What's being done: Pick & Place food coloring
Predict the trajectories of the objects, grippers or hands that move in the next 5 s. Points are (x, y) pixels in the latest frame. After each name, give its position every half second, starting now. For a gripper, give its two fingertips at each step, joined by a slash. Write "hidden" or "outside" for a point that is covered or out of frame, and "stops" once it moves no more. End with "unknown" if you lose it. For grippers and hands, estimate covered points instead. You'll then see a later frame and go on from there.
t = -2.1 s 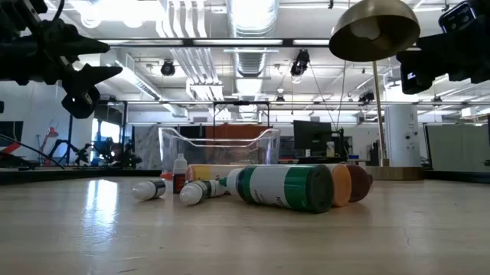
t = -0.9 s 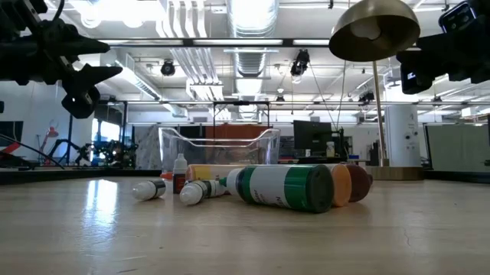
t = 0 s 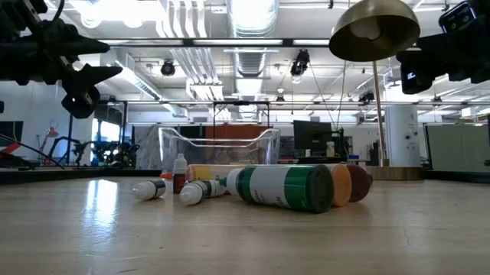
robot's right gripper: (414, 44)/(398, 55) (414, 44)/(398, 55) (410, 35)/(398, 54) (372, 76)/(373, 91) (367, 116)/(372, 131) (351, 78)/(353, 92) (372, 134)/(380, 139) (358, 170)/(367, 170) (361, 186)/(372, 183) (353, 189)/(359, 187) (309, 143)/(310, 144)

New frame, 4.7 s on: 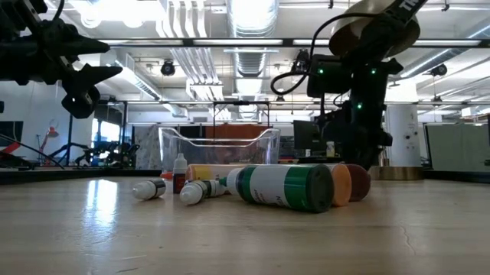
robot's left gripper: (117, 77)/(110, 60) (117, 77)/(110, 60) (117, 77)/(110, 60) (117, 77)/(110, 60) (117, 77)/(110, 60) (117, 77)/(110, 60) (124, 68)/(123, 50) (124, 74)/(123, 56) stops
robot's right gripper: (355, 190)/(357, 189) (271, 90)/(273, 92) (242, 54)/(252, 61) (271, 85)/(276, 92) (366, 168)/(369, 173) (352, 179)/(355, 183) (343, 178)/(343, 178) (315, 169)/(316, 169) (307, 166)/(315, 169) stops

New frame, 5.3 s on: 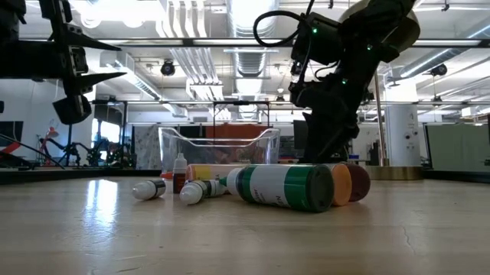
orange-red food coloring bottle: (176, 175) (176, 175) (176, 175) (176, 175) (176, 175) (176, 175) (176, 175) (176, 175) (184, 173) (194, 170) (202, 168)
robot's left gripper: (123, 77)/(122, 59) (121, 81)/(119, 64) (127, 72)/(127, 55) (126, 63)/(128, 46) (160, 112)/(157, 107) (189, 149)/(186, 150) (185, 169)/(181, 173) (192, 175)/(190, 179) (192, 171)/(192, 172) (202, 106)/(205, 107) (201, 80)/(206, 69)
robot's right gripper: (306, 165)/(314, 167) (305, 165)/(313, 166) (303, 164)/(313, 164) (303, 164)/(313, 164) (313, 168)/(321, 171) (318, 171)/(324, 172) (318, 171)/(323, 171) (315, 170)/(320, 170) (315, 170)/(320, 170) (313, 169)/(318, 168) (311, 168)/(316, 168)

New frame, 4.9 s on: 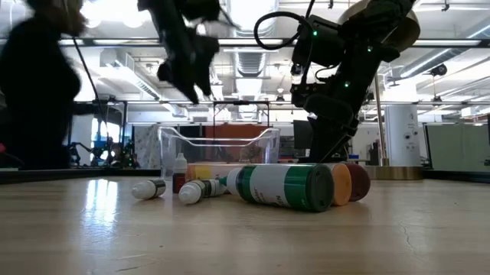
small red bottle with white cap: (180, 174) (180, 174) (180, 174) (180, 174) (180, 174) (205, 81) hidden hidden hidden hidden hidden
large dark red bottle: (331, 181) (331, 181) (331, 181) (331, 181) (331, 181) (331, 181) (331, 181) (331, 181) (332, 181) (330, 168) (321, 136)
robot's left gripper: (198, 96)/(207, 89) (180, 79)/(166, 62) (184, 136)/(167, 138) (187, 167)/(175, 174) (186, 169)/(183, 171) (206, 75)/(207, 75) (207, 82)/(217, 76) (193, 22)/outside (154, 61)/(162, 35) (149, 59)/(154, 28) (140, 63)/(144, 36)
robot's right gripper: (311, 168)/(316, 168) (307, 166)/(309, 165) (313, 163)/(318, 165) (328, 166)/(336, 167) (328, 166)/(335, 167) (326, 165)/(332, 165) (326, 165)/(333, 165) (336, 168)/(339, 170) (319, 137)/(337, 153) (316, 183)/(341, 189) (338, 186)/(349, 187)

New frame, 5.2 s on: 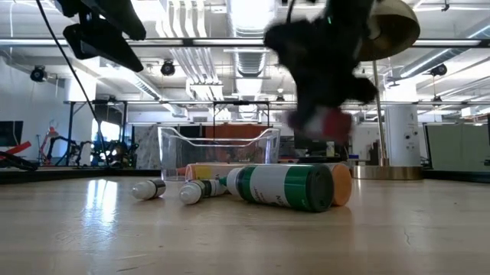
robot's left gripper: (140, 63)/(145, 38) (142, 63)/(152, 37) (138, 67)/(150, 40) (128, 110)/(141, 82) (145, 64)/(158, 39) (170, 66)/(182, 62) (190, 111)/(195, 109) (194, 117)/(197, 117) (199, 134)/(198, 135) (193, 163)/(191, 167) (189, 169)/(188, 173)
robot's right gripper: (297, 125)/(304, 128) (252, 69)/(259, 73) (244, 60)/(259, 68) (281, 63)/(291, 69) (252, 61)/(264, 69) (272, 84)/(277, 88) (290, 111)/(292, 112) (281, 111)/(288, 114) (290, 113)/(298, 116) (302, 129)/(310, 130) (298, 134)/(307, 134)

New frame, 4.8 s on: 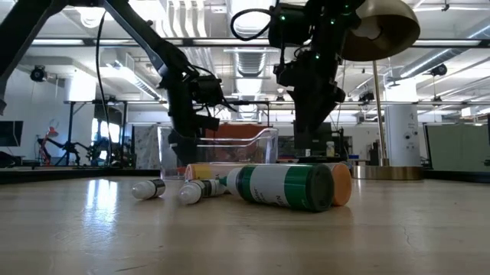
orange-red food coloring bottle: (201, 170) (201, 167) (205, 137) (179, 101) (132, 61) hidden hidden hidden hidden hidden hidden
robot's left gripper: (192, 167)/(190, 171) (190, 170)/(190, 172) (196, 136)/(196, 137) (163, 96)/(166, 95) (120, 49)/(127, 41) outside outside outside outside outside outside
robot's right gripper: (299, 134)/(309, 135) (296, 134)/(306, 134) (296, 134)/(306, 134) (296, 134)/(306, 134) (302, 136)/(308, 135) (300, 135)/(305, 135) (296, 136)/(303, 136) (307, 146)/(312, 145) (297, 145)/(303, 144) (291, 142)/(297, 142) (288, 141)/(294, 141)

